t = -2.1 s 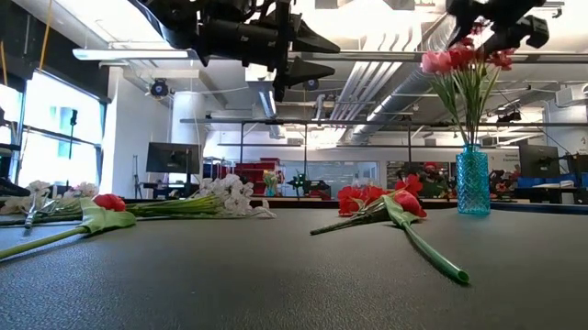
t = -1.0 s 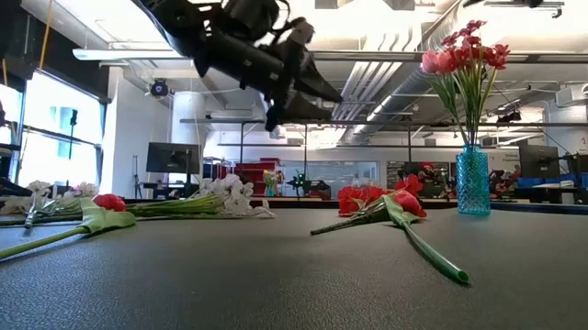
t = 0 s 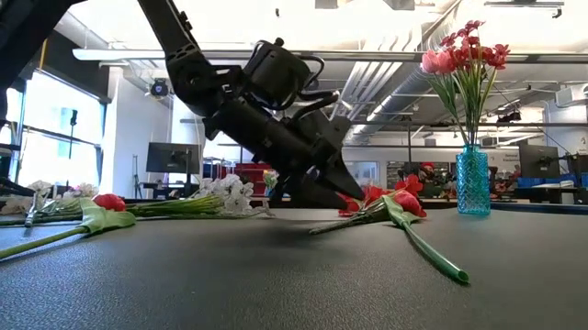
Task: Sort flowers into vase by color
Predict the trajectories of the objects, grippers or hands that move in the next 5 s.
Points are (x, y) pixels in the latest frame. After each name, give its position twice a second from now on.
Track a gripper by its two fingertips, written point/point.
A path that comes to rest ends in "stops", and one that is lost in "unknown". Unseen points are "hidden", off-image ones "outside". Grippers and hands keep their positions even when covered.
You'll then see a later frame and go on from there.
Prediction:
red flower bunch: (372, 204) (381, 202) (395, 201) (395, 203) (398, 204) (401, 204) (406, 202) (415, 127) (363, 44) hidden hidden
left gripper: (348, 207)/(364, 198) (356, 210)/(374, 202) (372, 216)/(388, 209) (368, 214)/(377, 208) (372, 209)/(389, 203) (365, 213)/(386, 214) (375, 214)/(380, 214) (379, 131)/(384, 127) (342, 46)/(346, 42) outside outside

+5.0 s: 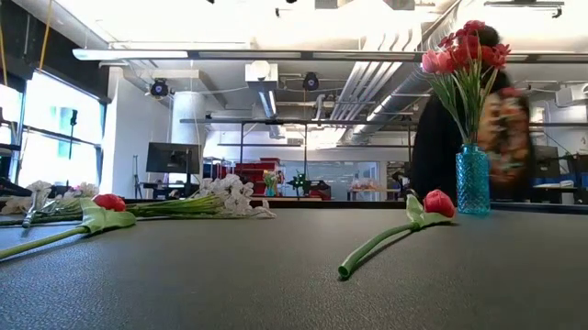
red flower bunch: hidden hidden hidden (431, 19) (445, 44) (458, 70) (460, 87) (460, 99) (460, 94) (455, 90) (457, 91)
left gripper: outside outside (338, 6)/(341, 2) (337, 11)/(340, 5) (338, 12)/(340, 5) (338, 14)/(341, 4) (338, 15)/(341, 4) (338, 15)/(341, 4) (334, 29)/(336, 18) (348, 66)/(354, 50) (378, 110)/(388, 92)
right gripper: outside outside (410, 29)/(415, 30) (442, 55)/(448, 56) (448, 71)/(454, 71) (454, 86)/(459, 87) (456, 100)/(461, 100) (456, 109)/(462, 109) (450, 86)/(476, 85) (441, 46)/(465, 55) (443, 25)/(465, 37)

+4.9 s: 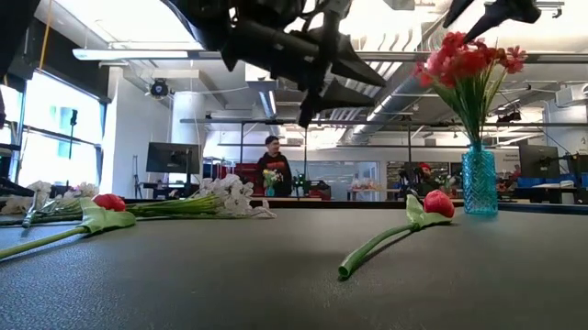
white flower bunch: (184, 202) (184, 202) (184, 202) (184, 202) (187, 196) (201, 176) (237, 96) (280, 34) hidden (348, 2) hidden
left gripper: (376, 103)/(386, 84) (390, 155)/(404, 139) (336, 181)/(353, 170) (213, 185)/(226, 180) (176, 196)/(188, 192) (189, 177)/(199, 174) (236, 99)/(242, 95) (276, 33)/(282, 31) outside outside outside
right gripper: (444, 27)/(464, 42) (438, 9)/(470, 5) outside outside outside outside outside outside outside outside outside

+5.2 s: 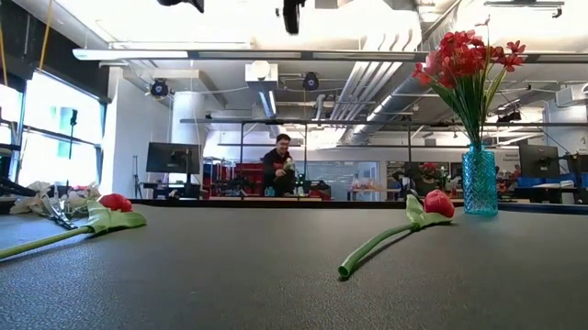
red tulip with dark green stem: (405, 225) (405, 225) (405, 225) (405, 225) (405, 225) (405, 225) (405, 225) (405, 225) (405, 225) (413, 226) (427, 227)
left gripper: outside (340, 0)/(344, 0) outside outside outside (376, 46)/(375, 26) (387, 158)/(405, 142) (390, 213)/(412, 202) (403, 214)/(426, 204) (407, 218)/(427, 211) (413, 229)/(432, 223)

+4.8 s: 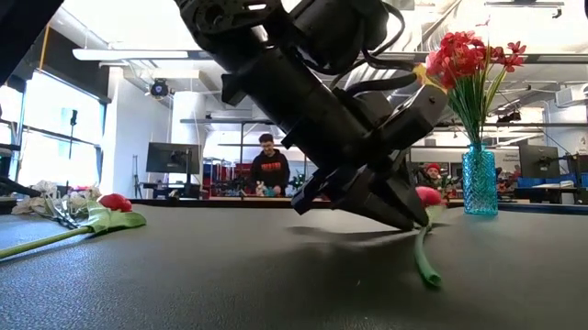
red tulip with dark green stem: (425, 226) (429, 227) (433, 228) (411, 225) (381, 223) hidden hidden hidden hidden hidden hidden
left gripper: (411, 229)/(427, 225) (417, 229)/(440, 220) (423, 228)/(452, 216) (414, 233)/(425, 230) (371, 231)/(379, 228) outside outside outside outside outside outside

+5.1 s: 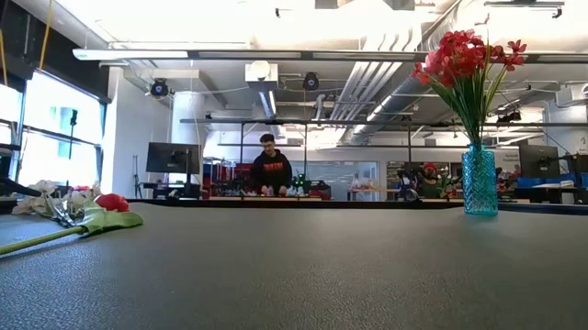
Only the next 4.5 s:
cream flower bunch: (57, 204) (57, 204) (57, 204) (57, 204) (57, 204) (57, 204) (57, 204) (57, 204) (59, 204) (70, 207)
left gripper: outside outside outside outside outside (283, 72)/(302, 55) (170, 155)/(187, 151) (96, 184)/(131, 178) (40, 208)/(84, 202) (53, 211)/(70, 216)

